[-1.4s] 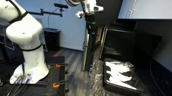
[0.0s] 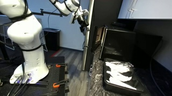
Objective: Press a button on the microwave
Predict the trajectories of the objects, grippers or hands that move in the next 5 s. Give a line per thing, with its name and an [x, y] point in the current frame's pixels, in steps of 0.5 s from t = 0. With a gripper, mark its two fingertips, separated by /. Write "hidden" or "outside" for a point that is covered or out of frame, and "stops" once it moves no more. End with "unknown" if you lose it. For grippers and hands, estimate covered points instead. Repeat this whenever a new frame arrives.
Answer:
gripper: [89, 31]/[85, 35] [90, 32]/[86, 36] [92, 35]/[87, 39] [91, 35]/[91, 36] [91, 36]/[91, 36] [94, 39]/[94, 39] [95, 40]/[95, 41] [97, 42]/[97, 42] [98, 43]/[98, 43] [101, 44]/[101, 44] [101, 44]/[101, 44]

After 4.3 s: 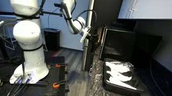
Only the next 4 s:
gripper: [100, 44]/[100, 44] [101, 44]/[101, 44] [101, 44]/[101, 44] [101, 45]/[101, 45] [101, 45]/[101, 45] [97, 45]/[97, 45] [85, 45]/[85, 45] [79, 39]/[79, 39] [76, 36]/[76, 36]

